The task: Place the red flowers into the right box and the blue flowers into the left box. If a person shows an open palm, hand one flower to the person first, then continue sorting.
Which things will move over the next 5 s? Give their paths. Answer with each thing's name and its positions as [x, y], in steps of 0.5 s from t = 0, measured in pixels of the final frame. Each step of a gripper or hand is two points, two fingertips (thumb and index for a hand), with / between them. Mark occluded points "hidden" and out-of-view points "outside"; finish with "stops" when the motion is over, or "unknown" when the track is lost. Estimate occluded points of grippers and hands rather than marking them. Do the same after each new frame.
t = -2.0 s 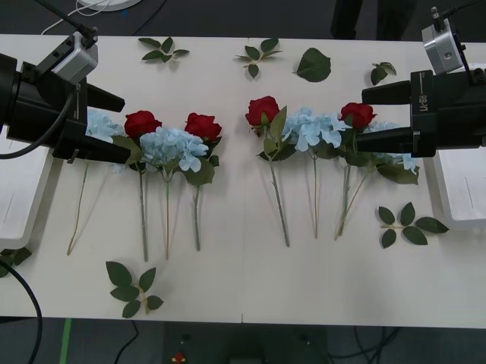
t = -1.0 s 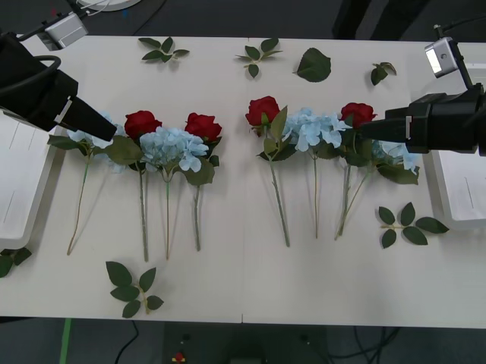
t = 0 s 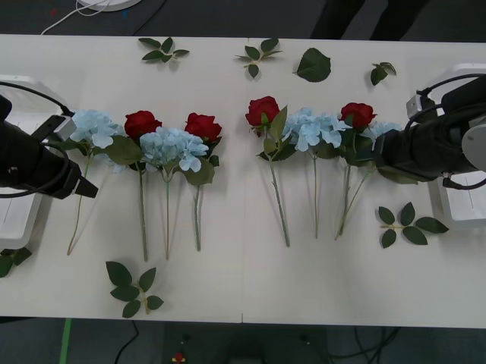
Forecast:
blue hydrangea flower: [91, 163] [91, 163] [91, 163] [91, 163] [91, 157] [91, 143] [91, 129] hidden hidden hidden [3, 152]
blue hydrangea flower: [379, 167] [379, 167] [376, 165] [373, 163] [372, 149] [375, 117] [378, 85] [348, 76] [317, 66] [276, 81] [240, 96]
red rose: [353, 155] [353, 155] [351, 154] [349, 153] [346, 151] [344, 150] stops
left gripper: [93, 189]/[96, 193] [80, 183]/[86, 187] [80, 181]/[94, 187] [83, 181]/[107, 188] [85, 174]/[109, 181] [84, 158]/[98, 163] [84, 142]/[87, 144] outside outside outside outside
right gripper: [386, 157]/[357, 157] [383, 161]/[357, 161] [377, 163]/[357, 163] [371, 163]/[357, 164] [369, 153]/[359, 154] [372, 127]/[363, 129] [376, 102]/[368, 104] [342, 93]/[336, 96] [308, 85]/[304, 87] [266, 112]/[263, 115] [232, 126]/[229, 128]

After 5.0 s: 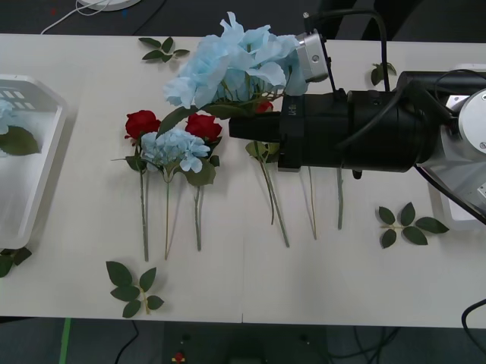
blue hydrangea flower: [240, 96] [229, 87] [228, 85] [228, 84] [228, 84] [228, 84] [228, 84] [229, 82] [220, 69] [211, 56] [164, 34]
left gripper: outside outside [9, 21]/[17, 18] [96, 66]/[93, 73] [182, 124]/[165, 130] [257, 161]/[248, 165] [282, 164]/[279, 175] [281, 165]/[283, 167] [273, 150]/[275, 153] [266, 136]/[267, 139] [227, 119]/[228, 122]
right gripper: [232, 126]/[229, 128] [219, 115]/[217, 118] [219, 111]/[217, 114] [218, 110]/[216, 113] [218, 110]/[216, 112] [218, 110]/[216, 112] [218, 110]/[216, 112] [219, 108]/[217, 111] [223, 102]/[213, 117] [227, 96]/[209, 122] [242, 99]/[221, 124]

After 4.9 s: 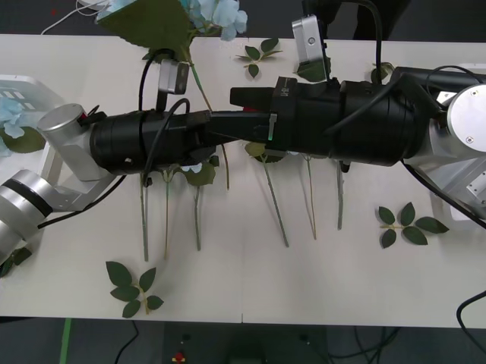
blue hydrangea flower: [180, 38] [102, 19] [42, 19] [33, 21] stops
red rose: [342, 149] [342, 149] [342, 149] [342, 149] [342, 149] [340, 148] [341, 146] [340, 144] [336, 133] [339, 104] [357, 58]
red rose: [264, 156] [264, 156] [264, 156] [264, 156] [264, 156] [264, 156] [263, 157] [263, 157] [259, 158] [253, 161] [249, 162]
left gripper: [241, 124]/[243, 127] [169, 100]/[169, 102] [105, 87]/[106, 89] [86, 90]/[86, 93] stops
right gripper: [231, 96]/[210, 123] [289, 111]/[264, 127] [345, 142]/[324, 146] [378, 147]/[356, 150] [361, 142]/[337, 141] [354, 142]/[331, 142] [350, 140]/[330, 139] [344, 138]/[336, 137] [338, 127]/[332, 126] [340, 102]/[334, 100] [362, 54]/[356, 52]
human hand: outside [219, 2]/[227, 48] [213, 0]/[216, 39] [212, 0]/[215, 40] [213, 0]/[216, 42] [213, 0]/[216, 42] [212, 0]/[215, 42] [211, 0]/[214, 41] [211, 0]/[213, 41] stops

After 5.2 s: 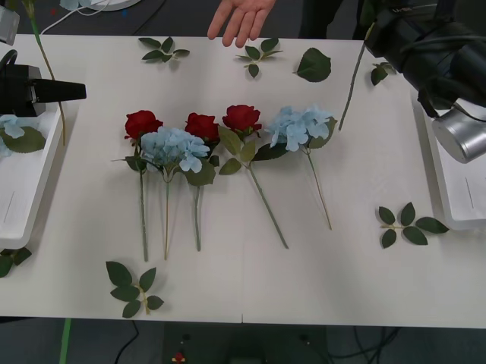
blue hydrangea flower: [33, 21] [33, 21] [33, 21] [33, 21] [33, 21] [33, 21] [20, 24] [3, 30] hidden hidden hidden
red rose: [365, 42] [322, 9] [301, 7] [293, 5] [285, 2] hidden hidden hidden hidden hidden hidden
left gripper: [85, 90]/[85, 93] [85, 90]/[85, 93] [85, 90]/[85, 93] [85, 90]/[85, 93] [85, 90]/[85, 93] [85, 89]/[85, 92] [69, 85]/[69, 87] [46, 80]/[46, 83] outside outside outside
right gripper: [372, 34]/[367, 32] [328, 2]/[323, 1] outside outside outside outside [332, 32]/[315, 27] [352, 107]/[330, 100] [359, 153]/[337, 152] [342, 159]/[319, 159] [326, 163]/[303, 164]
human hand: [208, 0]/[210, 38] [218, 0]/[222, 39] [279, 8]/[266, 30] [292, 8]/[280, 27] [286, 0]/[279, 5] outside outside outside outside outside outside

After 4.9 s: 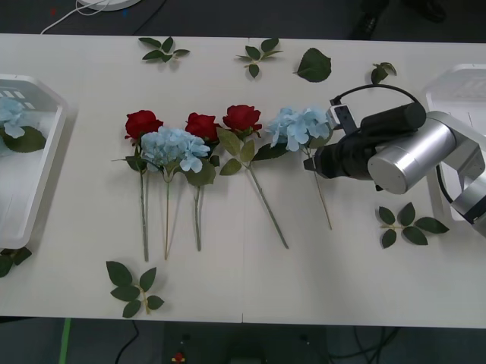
blue hydrangea flower: [301, 151] [301, 151] [310, 149] [309, 147] [304, 137] [300, 77] [270, 42] [248, 32] [226, 23] [209, 15] [209, 14]
left gripper: outside outside outside outside outside outside outside outside outside [187, 77]/[172, 80] [211, 89]/[202, 92]
right gripper: [328, 163]/[305, 165] [319, 162]/[295, 162] [320, 165]/[311, 165] [318, 162]/[311, 163] [313, 153]/[308, 154] [308, 108]/[302, 110] [269, 55]/[266, 53] [244, 46]/[241, 44] [219, 38]/[216, 36] [200, 31]/[197, 29] [200, 29]/[197, 27]

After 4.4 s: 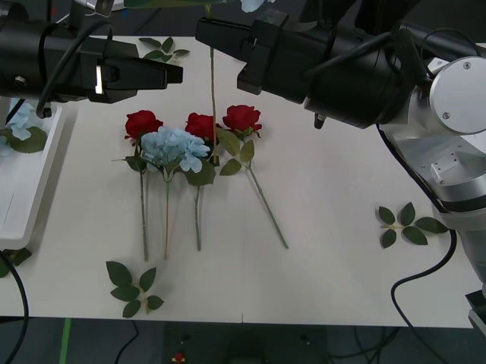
blue hydrangea flower: [209, 15] [209, 15] [209, 14] [210, 15] [213, 11] [209, 9] [201, 9] [113, 7] [25, 4] hidden hidden
left gripper: [182, 74]/[166, 77] [207, 87]/[196, 89] [231, 100]/[226, 101] [238, 102]/[238, 104] [237, 99]/[237, 101] [234, 98]/[234, 100] [228, 97]/[228, 99] outside outside outside outside
right gripper: [200, 31]/[197, 29] [200, 30]/[197, 27] [200, 28]/[197, 26] [204, 24]/[199, 24] [213, 16]/[190, 25] [254, 40]/[226, 55] [314, 86]/[293, 104] [318, 107]/[295, 119] [321, 129]/[297, 135] [342, 116]/[319, 134] [362, 104]/[343, 136]
human hand: outside outside outside outside outside outside outside outside [212, 0]/[213, 46] [208, 0]/[210, 39] [205, 0]/[208, 34]

